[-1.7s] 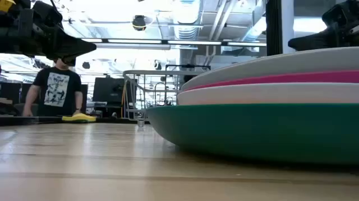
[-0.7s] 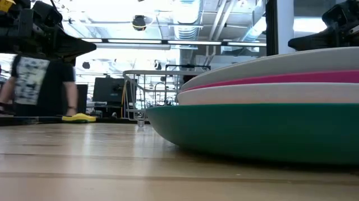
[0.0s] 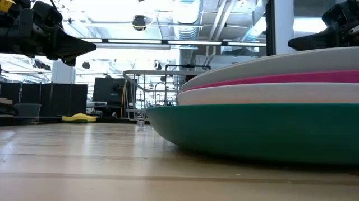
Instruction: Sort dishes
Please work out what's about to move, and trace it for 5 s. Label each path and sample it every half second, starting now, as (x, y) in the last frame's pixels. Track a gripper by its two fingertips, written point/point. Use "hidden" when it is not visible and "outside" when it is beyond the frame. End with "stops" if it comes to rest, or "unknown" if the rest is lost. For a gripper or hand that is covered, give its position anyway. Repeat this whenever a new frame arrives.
left gripper: (96, 46)/(95, 48) (96, 46)/(95, 48) (96, 46)/(95, 48) (96, 46)/(95, 48) (96, 46)/(95, 48) (97, 39)/(95, 41) outside outside outside (181, 39)/(176, 44) (191, 67)/(186, 72)
right gripper: (288, 42)/(289, 46) (288, 42)/(289, 45) (288, 42)/(289, 45) outside outside outside outside (286, 34)/(289, 38) (305, 28)/(313, 29) (305, 36)/(313, 39) (313, 38)/(324, 44)

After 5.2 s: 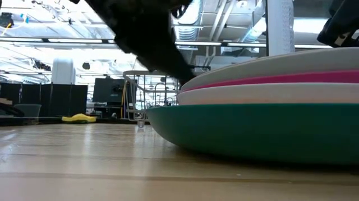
peach plate: hidden hidden (280, 41) (279, 40) (282, 44) (277, 33) (266, 11) hidden hidden hidden hidden
grey plate: (292, 75) (292, 65) (291, 58) (291, 58) (290, 57) (289, 61) (288, 69) (287, 72) stops
magenta plate: (292, 90) (288, 87) (286, 85) (286, 85) (285, 84) (285, 85) stops
pale pink plate: (289, 102) (284, 102) (280, 102) (280, 102) (280, 102) (282, 102) (285, 103) stops
left gripper: (196, 78)/(190, 83) (193, 89)/(183, 95) (191, 95)/(178, 102) (191, 95)/(178, 101) (191, 93)/(178, 100) outside outside outside outside outside outside

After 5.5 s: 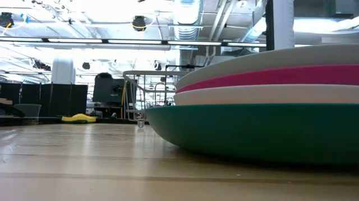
peach plate: hidden hidden hidden hidden (190, 0) (184, 1) (181, 1) (181, 0) (179, 0) (178, 1) (177, 3)
right gripper: outside outside outside outside (199, 2)/(196, 9) (198, 4)/(194, 17) (197, 4)/(192, 17) (194, 2)/(189, 13) (193, 3)/(188, 15) (192, 5)/(187, 18) (187, 5)/(186, 15)

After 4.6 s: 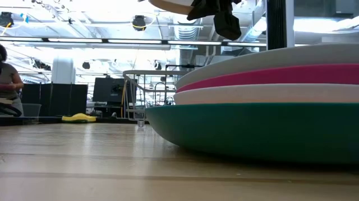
peach plate: (177, 1) (177, 3) (168, 0) (154, 3) (163, 6) (165, 17) (167, 21) (172, 12) (175, 4) (172, 7) (174, 9)
left gripper: outside outside outside outside outside (149, 9)/(144, 11) (151, 10)/(147, 12) (153, 6)/(148, 10) (151, 2)/(146, 9) (146, 3)/(141, 11) (147, 7)/(142, 12)
right gripper: (191, 5)/(187, 19) (186, 5)/(186, 15) (194, 10)/(191, 13) outside outside (246, 19)/(250, 23) (245, 18)/(249, 22) outside outside outside (203, 2)/(200, 7)

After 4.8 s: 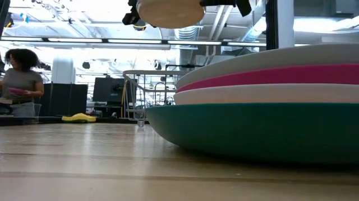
peach plate: (171, 9) (178, 9) (186, 9) (196, 11) (206, 14) (215, 25) (213, 57) hidden hidden hidden hidden
left gripper: (143, 4)/(139, 12) (152, 10)/(148, 11) (161, 15)/(158, 9) outside outside outside (151, 5)/(149, 6) (145, 6)/(143, 8) (141, 7)/(139, 9) stops
right gripper: (202, 0)/(200, 4) (204, 4)/(201, 12) (206, 9)/(202, 19) (211, 8)/(210, 17) (218, 4)/(222, 8) (222, 9)/(230, 11) (213, 38)/(221, 43) (205, 57)/(214, 61) (204, 65)/(211, 68) (206, 66)/(212, 70) (210, 59)/(214, 64)

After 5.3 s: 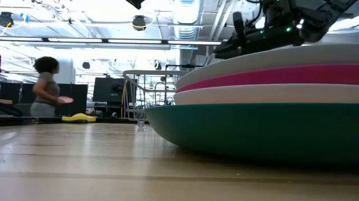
grey plate: (287, 72) (287, 72) (287, 72) (287, 72) (287, 72) (287, 72) (288, 72) (293, 74) (291, 64) (283, 35) (280, 36)
magenta plate: (287, 87) (287, 87) (287, 87) (287, 87) (287, 87) (287, 87) (287, 87) (291, 87) (291, 77) (289, 49) (288, 51)
pale pink plate: (286, 103) (286, 103) (286, 103) (286, 103) (286, 103) (286, 103) (286, 103) (288, 102) (289, 95) (289, 78) (289, 79)
left gripper: (141, 8)/(139, 9) (143, 7)/(140, 9) (155, 6)/(152, 8) (176, 7)/(172, 10) (179, 18)/(174, 24) (180, 40)/(175, 47) (180, 74)/(175, 79) (189, 85)/(182, 91) (193, 91)/(185, 97) (194, 95)/(184, 103) (192, 95)/(183, 102)
right gripper: (213, 51)/(215, 57) (229, 29)/(230, 35) (251, 17)/(250, 24) (269, 28)/(267, 37) (278, 46)/(282, 52) (286, 56)/(294, 61) (292, 57)/(300, 63) (292, 60)/(301, 67) (307, 69)/(317, 80) (331, 81)/(345, 102) (331, 81)/(344, 102)

